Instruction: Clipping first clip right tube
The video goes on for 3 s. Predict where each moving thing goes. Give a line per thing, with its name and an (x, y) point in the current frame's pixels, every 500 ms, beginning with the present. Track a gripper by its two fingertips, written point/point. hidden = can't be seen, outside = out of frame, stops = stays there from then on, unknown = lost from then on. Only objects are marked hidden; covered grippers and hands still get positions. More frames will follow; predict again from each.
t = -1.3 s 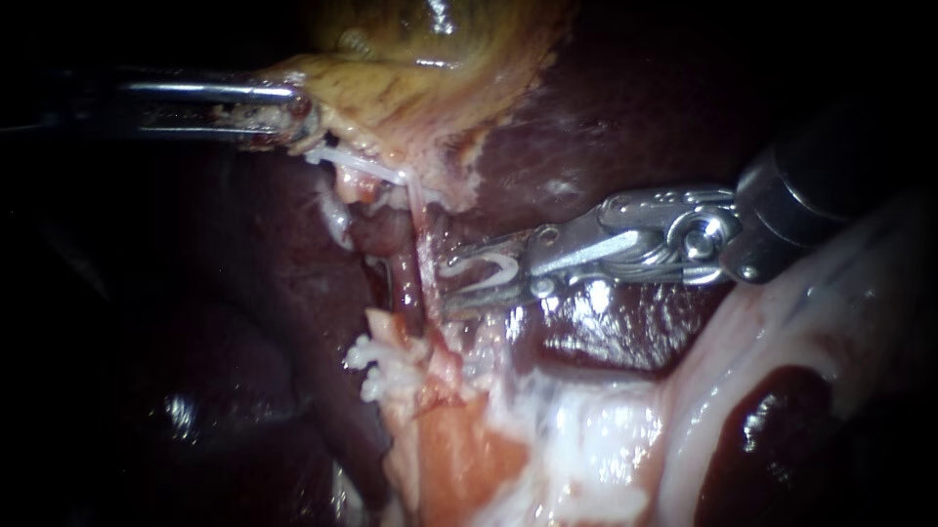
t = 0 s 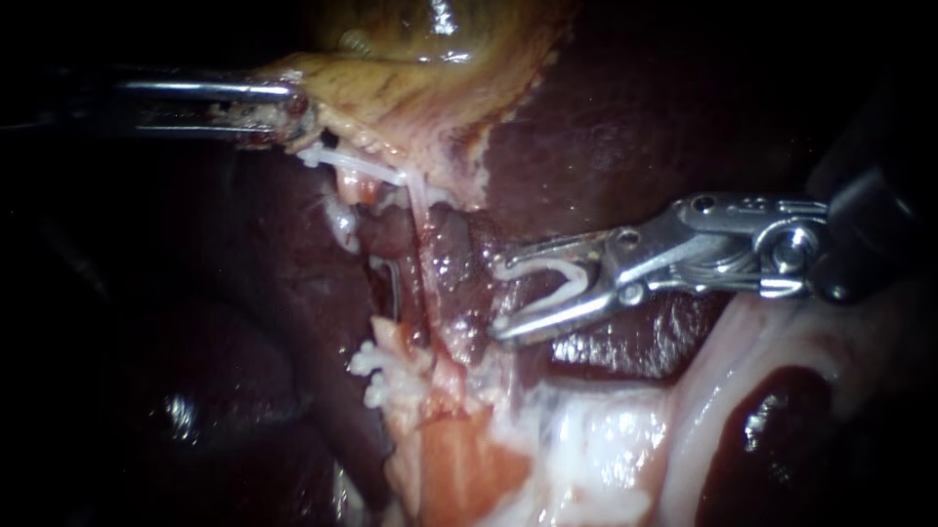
white surgical clip: (539, 288) (502, 317) (456, 338) (427, 355) (416, 398) (413, 414) (409, 407)
thin pink tube: (431, 281) (430, 282) (429, 282) (429, 283) (419, 293) (416, 297) (412, 296)
right gripper: (494, 263)/(494, 334) (458, 291)/(452, 363) (412, 309)/(403, 384) (382, 325)/(374, 401) (365, 372)/(363, 455) (355, 385)/(359, 476) (347, 388)/(352, 463)

